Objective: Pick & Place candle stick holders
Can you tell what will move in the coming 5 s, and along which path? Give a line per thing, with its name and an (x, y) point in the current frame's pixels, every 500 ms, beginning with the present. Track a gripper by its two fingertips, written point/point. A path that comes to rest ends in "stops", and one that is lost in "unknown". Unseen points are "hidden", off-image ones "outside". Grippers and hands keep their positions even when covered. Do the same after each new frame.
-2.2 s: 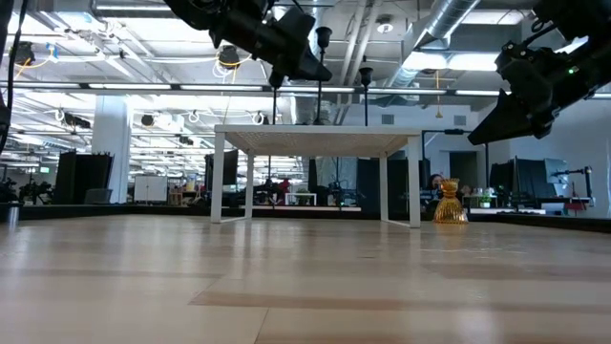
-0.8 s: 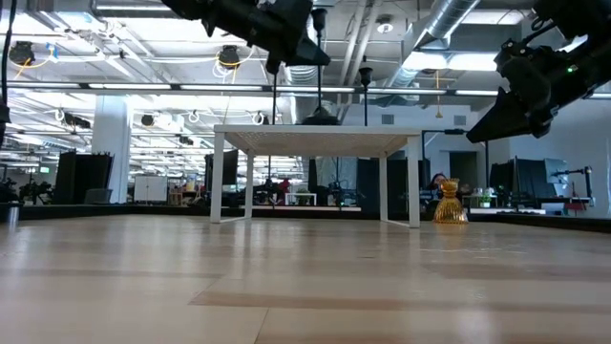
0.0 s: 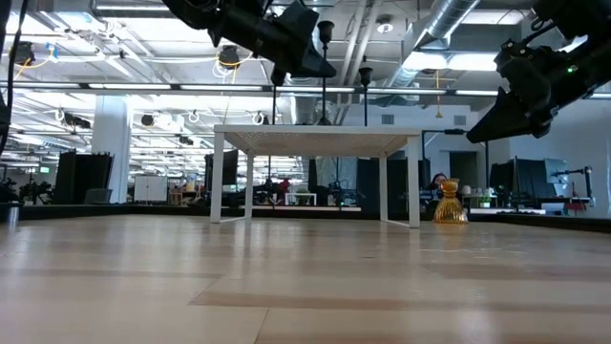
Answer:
robot's left gripper: (333, 74)/(333, 74) (333, 75)/(333, 74) (332, 76)/(334, 73) (320, 66)/(325, 62) (271, 56)/(273, 51) (240, 68)/(240, 68) (234, 70)/(234, 70) (233, 84)/(233, 84) (232, 88)/(232, 88) stops
robot's right gripper: (468, 137)/(470, 139) (468, 137)/(470, 139) (469, 138)/(471, 140) (472, 142)/(474, 144) (475, 145)/(476, 147) (476, 146)/(477, 147) (467, 138)/(469, 139) (479, 159)/(483, 160) (456, 172)/(482, 173) (436, 183)/(468, 188) (428, 188)/(458, 193)

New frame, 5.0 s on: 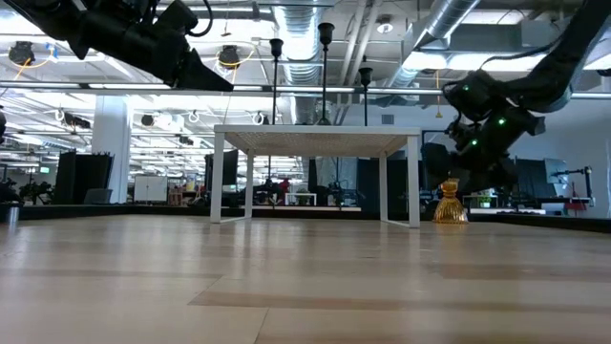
amber glass candlestick holder: (450, 201) (450, 201) (451, 201) (454, 162) (450, 114) (404, 92) (380, 102) (372, 106) stops
robot's right gripper: (428, 188)/(458, 193) (429, 191)/(454, 194) (434, 191)/(447, 192) (441, 174)/(454, 176) (434, 103)/(446, 108) (391, 76)/(400, 83) (365, 88)/(376, 93) (358, 94)/(368, 100) stops

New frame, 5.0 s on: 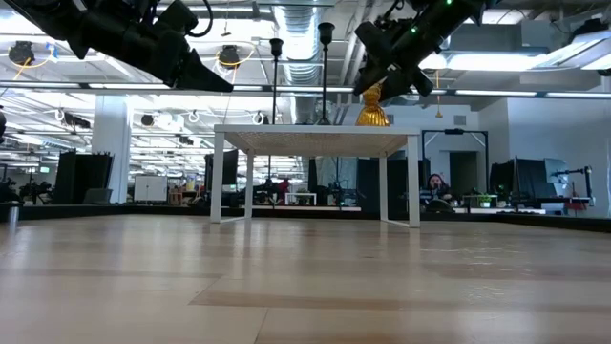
robot's left gripper: (232, 90)/(232, 90) (232, 90)/(232, 90) (232, 90)/(232, 90) (223, 90)/(223, 90) (161, 39)/(161, 39) outside outside outside outside outside outside
robot's right gripper: (356, 94)/(368, 102) (354, 85)/(369, 94) (383, 69)/(394, 74) (422, 71)/(423, 71) (424, 86)/(424, 86) (396, 111)/(396, 111) (390, 116)/(390, 116) stops

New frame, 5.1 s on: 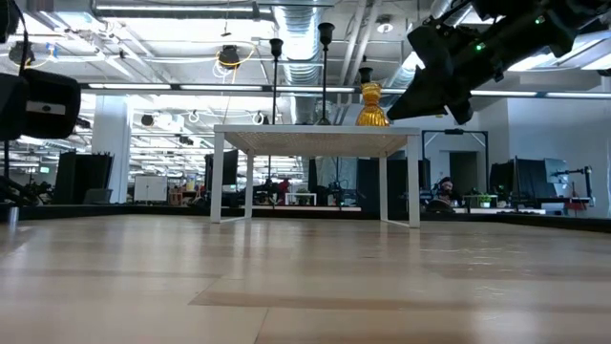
amber glass candlestick holder: hidden hidden hidden hidden hidden hidden (45, 90) (160, 62) (245, 43) (260, 70) (268, 94)
robot's left gripper: outside outside outside outside outside outside (90, 72)/(50, 43) (200, 43)/(184, 21) (271, 20)/(269, 9) (269, 65)/(274, 59) (284, 92)/(289, 87)
robot's right gripper: (389, 116)/(389, 116) (389, 116)/(389, 116) (389, 116)/(389, 116) (389, 116)/(389, 116) (391, 120)/(391, 120) (392, 120)/(392, 120) (392, 121)/(392, 121) (395, 126)/(395, 126) (396, 127)/(396, 127) (399, 131)/(399, 131) (401, 133)/(401, 133)

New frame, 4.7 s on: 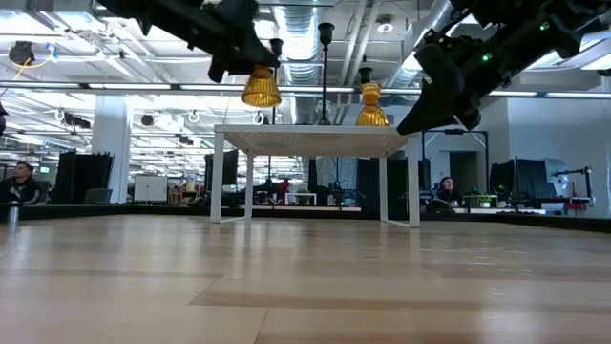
amber glass candlestick holder: (262, 79) (272, 104) stops
robot's left gripper: (272, 72)/(277, 66) (285, 101)/(291, 97) (284, 106)/(290, 102) (280, 112)/(287, 108) (279, 111)/(290, 104) (276, 95)/(291, 84) (269, 45)/(279, 26) (264, 35)/(263, 31) (258, 45)/(258, 44) (260, 46)/(260, 45) (240, 60)/(240, 60)
robot's right gripper: (399, 131)/(399, 131) (402, 134)/(402, 134) (401, 134)/(402, 134) (401, 134)/(401, 134) (401, 134)/(402, 134) (403, 135)/(403, 135) (404, 137)/(404, 137) (404, 137)/(404, 137) (404, 135)/(404, 135) (389, 116)/(389, 116) (387, 115)/(387, 115)

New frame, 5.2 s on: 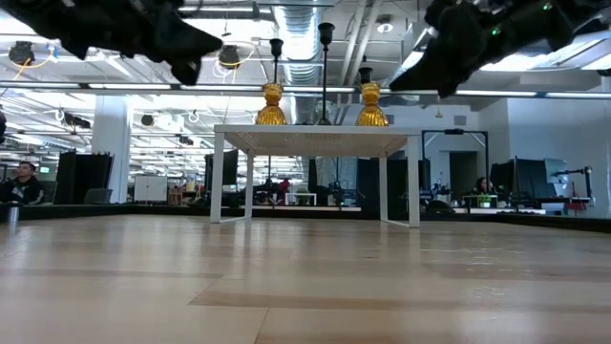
robot's left gripper: (222, 46)/(222, 46) (177, 29)/(177, 29) (166, 12)/(166, 12) (166, 13)/(166, 12) (166, 20)/(166, 20) (166, 29)/(166, 29) (166, 29)/(166, 29) (166, 29)/(165, 29) (166, 27)/(165, 27) (149, 2)/(148, 1) (172, 65)/(172, 65)
robot's right gripper: (390, 90)/(390, 90) (431, 64)/(431, 64) (464, 39)/(464, 39) (483, 27)/(483, 27) (490, 36)/(490, 36) (477, 77)/(477, 77) (495, 72)/(495, 72) (513, 68)/(513, 68) (512, 76)/(512, 76) stops

